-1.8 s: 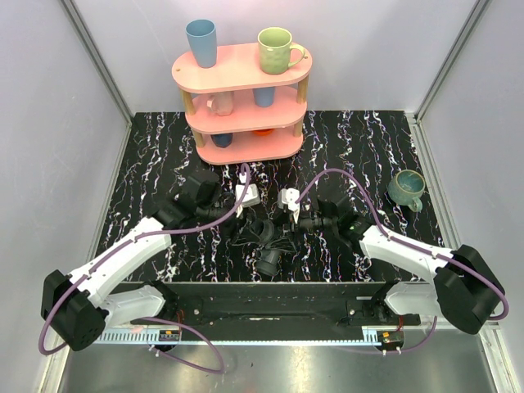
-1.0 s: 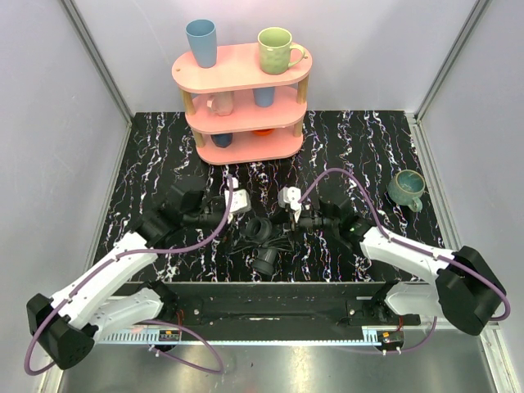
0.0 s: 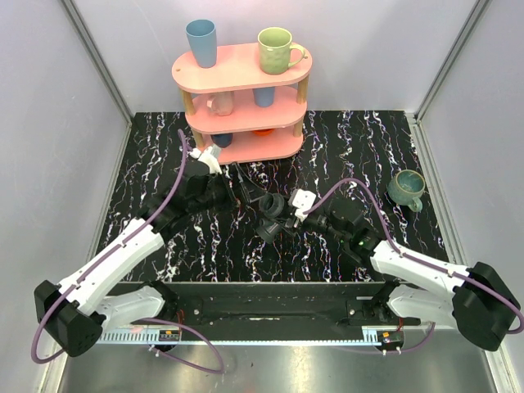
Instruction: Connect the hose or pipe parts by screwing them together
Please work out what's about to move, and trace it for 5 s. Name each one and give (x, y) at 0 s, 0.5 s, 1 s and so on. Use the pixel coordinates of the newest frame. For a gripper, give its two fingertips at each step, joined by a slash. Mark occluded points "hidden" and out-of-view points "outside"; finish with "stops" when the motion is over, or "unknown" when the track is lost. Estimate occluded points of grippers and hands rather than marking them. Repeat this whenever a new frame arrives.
grey pipe fitting with threaded collar: (272, 217) (272, 219) (271, 223) (265, 235) (263, 236) (266, 222) (267, 218) (267, 220) (267, 224) (268, 233) (273, 242)
left gripper: (267, 195)/(260, 209) (274, 195)/(267, 210) (275, 205)/(270, 213) (271, 226)/(270, 212) (266, 236)/(267, 213) (267, 200)/(262, 213) (267, 198)/(257, 213) (273, 199)/(259, 215) (275, 209)/(264, 217) (273, 224)/(273, 215) (267, 237)/(276, 218)
right gripper: (269, 219)/(276, 210) (269, 221)/(276, 210) (267, 226)/(273, 213) (263, 238)/(269, 220) (262, 239)/(268, 220) (266, 226)/(271, 214) (267, 222)/(272, 211) (266, 223)/(272, 212) (265, 227)/(271, 215) (264, 235)/(269, 220) (270, 244)/(273, 223)

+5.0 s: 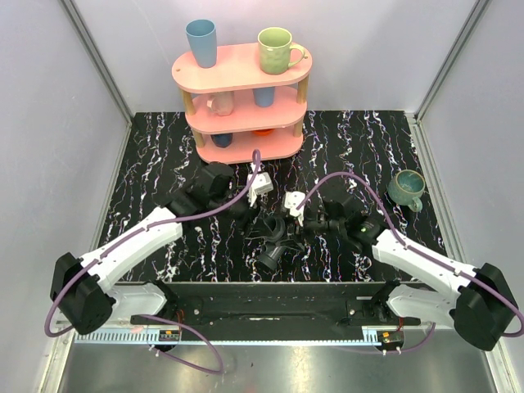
grey pipe fitting with threaded collar: (273, 242) (268, 232) (268, 222) (269, 214) (270, 216) (271, 222) (269, 226) (266, 219) (265, 211) (264, 214) (264, 227)
left gripper: (267, 237)/(276, 218) (273, 224)/(274, 214) (264, 197)/(260, 209) (267, 190)/(260, 206) (272, 192)/(263, 207) (275, 201)/(268, 210) (274, 210)/(271, 210) (272, 202)/(267, 209) (269, 194)/(263, 207) (271, 195)/(262, 209) (269, 213)/(265, 213)
right gripper: (270, 244)/(273, 223) (268, 235)/(273, 217) (267, 226)/(273, 211) (269, 217)/(274, 206) (269, 218)/(274, 207) (269, 224)/(275, 210) (269, 229)/(274, 212) (269, 223)/(274, 208) (268, 216)/(273, 205) (265, 218)/(271, 207) (265, 230)/(269, 215)

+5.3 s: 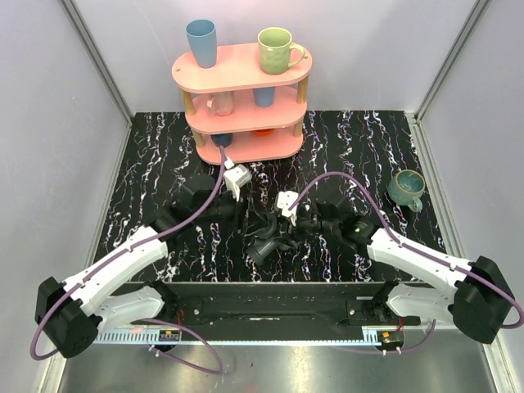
grey pipe fitting with threaded collar: (264, 237) (258, 245) (258, 228) (259, 224) (258, 227) (260, 229) (259, 231) (262, 225) (265, 219) (265, 218) (262, 227)
left gripper: (268, 227)/(269, 214) (266, 237)/(262, 204) (262, 204)/(258, 218) (264, 207)/(259, 217) (266, 215)/(263, 216) (266, 219)/(265, 212) (263, 225)/(263, 214) (264, 217)/(262, 213) (265, 208)/(261, 213) (268, 201)/(262, 212) (268, 210)/(265, 214)
right gripper: (266, 240)/(269, 221) (265, 246)/(268, 224) (264, 231)/(269, 216) (264, 227)/(269, 213) (264, 230)/(269, 214) (263, 233)/(268, 215) (261, 236)/(266, 217) (262, 229)/(268, 214) (264, 223)/(269, 212) (263, 222)/(269, 211) (260, 231)/(264, 216)

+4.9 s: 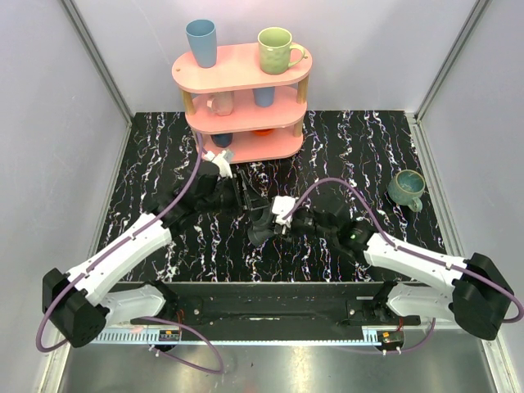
grey pipe fitting with threaded collar: (263, 223) (258, 238) (260, 234) (265, 226) (267, 229) (271, 238) (268, 237) (265, 229) (267, 220) (266, 220) (264, 226)
left gripper: (269, 205)/(264, 214) (265, 234)/(265, 213) (266, 229)/(264, 214) (267, 212)/(264, 215) (270, 212)/(267, 215) (272, 223)/(270, 216) (266, 232)/(262, 209) (260, 222)/(255, 203) (259, 198)/(255, 204) (267, 199)/(261, 208) (268, 212)/(264, 213)
right gripper: (260, 228)/(265, 214) (259, 242)/(263, 223) (260, 238)/(264, 220) (262, 230)/(266, 216) (263, 231)/(267, 217) (267, 240)/(270, 222) (267, 241)/(269, 221) (265, 234)/(269, 217) (265, 225)/(270, 213) (264, 225)/(270, 213) (262, 230)/(267, 216)

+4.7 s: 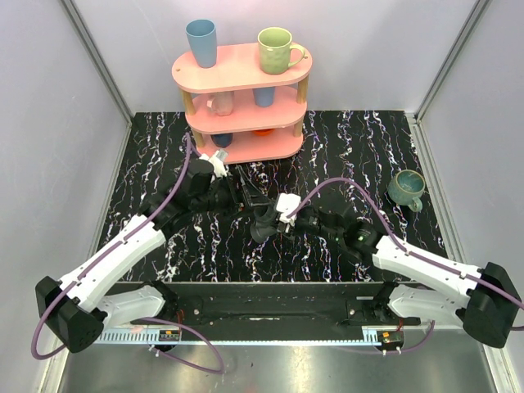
grey pipe fitting with threaded collar: (265, 221) (263, 230) (265, 235) (267, 237) (266, 226) (265, 225) (266, 236) (269, 251) (269, 242) (268, 225) (267, 218)
left gripper: (270, 203)/(264, 211) (266, 219)/(265, 214) (261, 227)/(254, 208) (258, 229)/(246, 203) (265, 212)/(257, 209) (268, 209)/(264, 212) (265, 228)/(264, 219) (259, 250)/(260, 225) (258, 240)/(249, 209) (267, 216)/(261, 210) (273, 205)/(267, 210)
right gripper: (262, 226)/(268, 214) (262, 234)/(266, 218) (265, 240)/(269, 221) (268, 242)/(271, 222) (264, 230)/(269, 216) (262, 229)/(267, 216) (263, 239)/(267, 223) (268, 256)/(270, 234) (269, 247)/(273, 226) (265, 230)/(272, 212) (262, 223)/(271, 207)

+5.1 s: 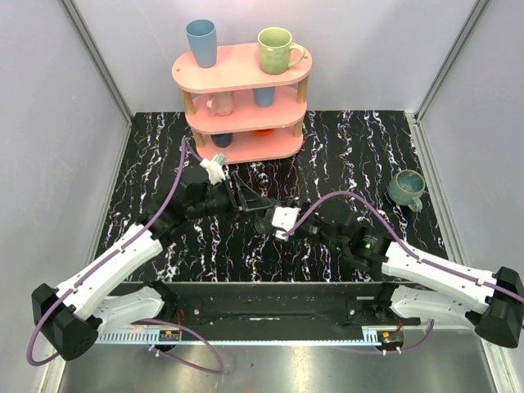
grey pipe fitting with threaded collar: (267, 218) (265, 235) (265, 245) (265, 226) (264, 221) (265, 224) (265, 229) (264, 230) (264, 228) (264, 225) (265, 235)
left gripper: (273, 205)/(268, 210) (264, 232)/(266, 215) (258, 242)/(261, 212) (256, 199)/(252, 202) (264, 201)/(258, 210) (265, 206)/(261, 210) (262, 237)/(262, 215) (256, 252)/(256, 214) (260, 197)/(256, 203) (266, 206)/(262, 210) (262, 227)/(263, 214)
right gripper: (262, 223)/(271, 207) (262, 240)/(267, 223) (264, 250)/(268, 231) (262, 232)/(268, 217) (259, 226)/(266, 211) (258, 228)/(265, 213) (260, 233)/(265, 216) (262, 234)/(266, 217) (261, 233)/(265, 216) (260, 229)/(265, 214) (262, 239)/(265, 219)

